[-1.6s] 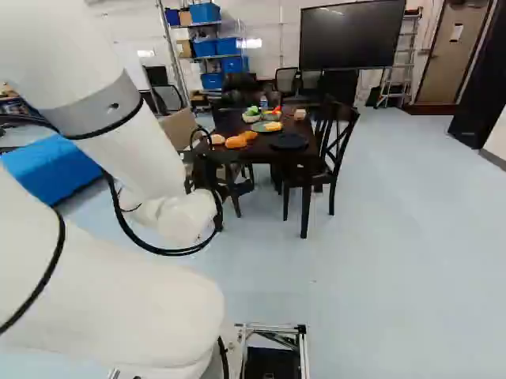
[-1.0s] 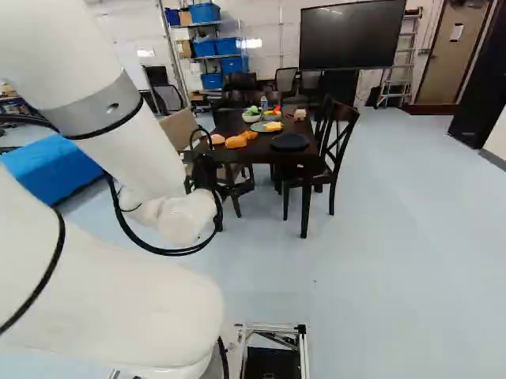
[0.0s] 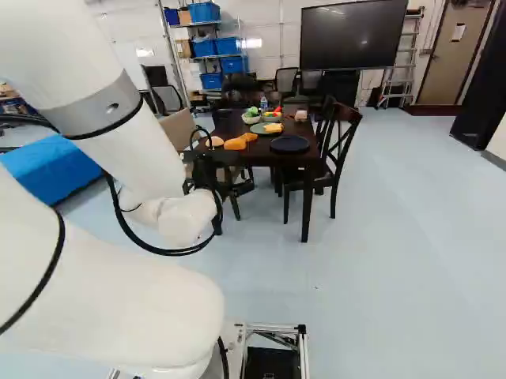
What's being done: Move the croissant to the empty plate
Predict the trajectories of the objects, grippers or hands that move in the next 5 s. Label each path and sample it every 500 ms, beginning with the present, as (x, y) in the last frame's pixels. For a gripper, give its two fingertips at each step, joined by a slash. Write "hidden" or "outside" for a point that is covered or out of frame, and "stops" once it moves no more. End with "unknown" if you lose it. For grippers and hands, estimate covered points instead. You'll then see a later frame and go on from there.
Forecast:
golden croissant: (247, 138) (243, 143) (239, 148) (236, 152) (229, 161) (222, 170) (214, 178) (211, 180) (211, 180) hidden (211, 180)
black gripper with orange fingertips: (252, 182)/(219, 171) (252, 182)/(219, 171) (252, 182)/(219, 171) (252, 182)/(219, 171) (252, 182)/(219, 171) (252, 182)/(219, 171) (252, 182)/(219, 171) (252, 182)/(219, 171) (252, 178)/(219, 168) (253, 172)/(218, 161) (251, 167)/(214, 155)

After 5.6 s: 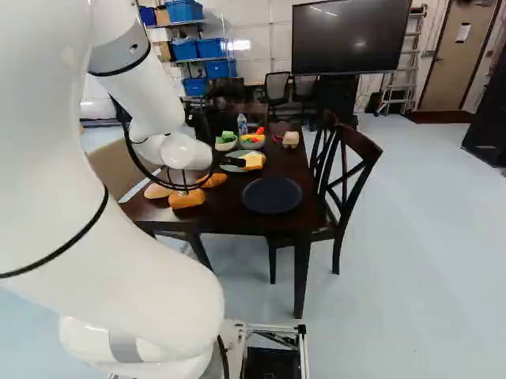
black gripper with orange fingertips: (245, 163)/(209, 152) (235, 160)/(200, 150) (229, 161)/(194, 150) (227, 162)/(193, 152) (226, 164)/(193, 154) (226, 168)/(194, 159) (225, 171)/(195, 164) (225, 176)/(197, 168) (223, 181)/(200, 168) (223, 181)/(203, 166) (222, 181)/(206, 163)

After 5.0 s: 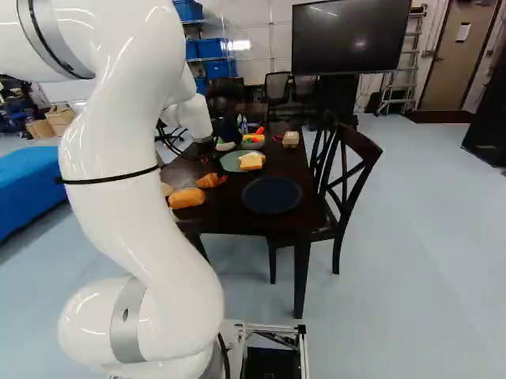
black gripper with orange fingertips: (222, 181)/(206, 163) (222, 181)/(205, 164) (221, 180)/(203, 164) (222, 177)/(202, 163) (224, 174)/(204, 163) (223, 176)/(204, 165) (222, 178)/(205, 167) (221, 179)/(206, 169) (221, 182)/(206, 171) (220, 182)/(207, 173) (218, 182)/(209, 176)

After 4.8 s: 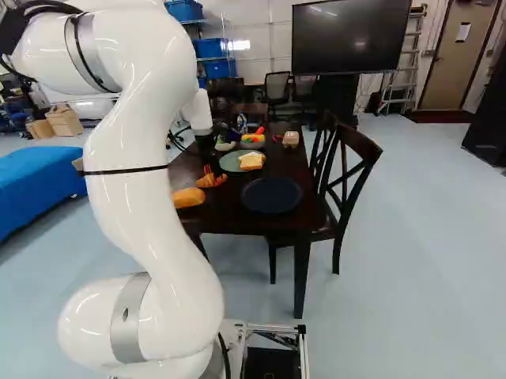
golden croissant: (211, 180) (211, 180) (211, 180) (211, 180) (211, 179) (212, 177) (219, 172) (230, 168) (243, 166) (256, 166) (266, 171)
black gripper with orange fingertips: (219, 182)/(209, 174) (218, 181)/(210, 176) (217, 181)/(210, 177) (217, 181)/(210, 177) (218, 180)/(211, 176) (219, 177)/(212, 173) (226, 172)/(219, 169) (236, 170)/(228, 165) (249, 168)/(241, 163) (261, 168)/(254, 163) (270, 173)/(264, 166)

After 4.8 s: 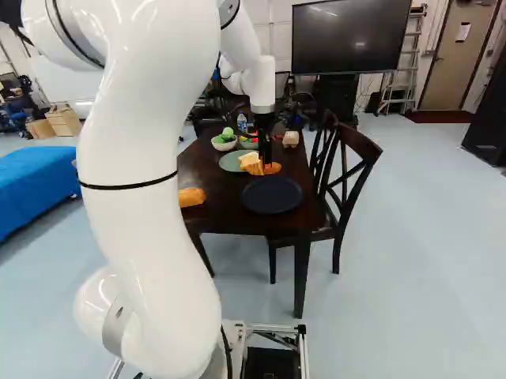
golden croissant: (264, 168) (268, 176) (270, 181) (270, 184) stops
black gripper with orange fingertips: (268, 170)/(263, 163) (272, 178)/(266, 171) (275, 183)/(269, 176) (276, 186)/(268, 174) (277, 186)/(268, 168) (277, 183)/(267, 165) (276, 180)/(266, 161) (273, 174)/(264, 154) (272, 167)/(263, 147) stops

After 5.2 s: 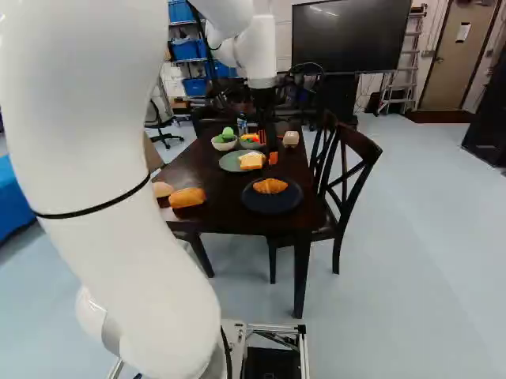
golden croissant: (270, 186) (271, 183) (272, 180) (272, 175) (274, 167) (275, 159) (276, 155) stops

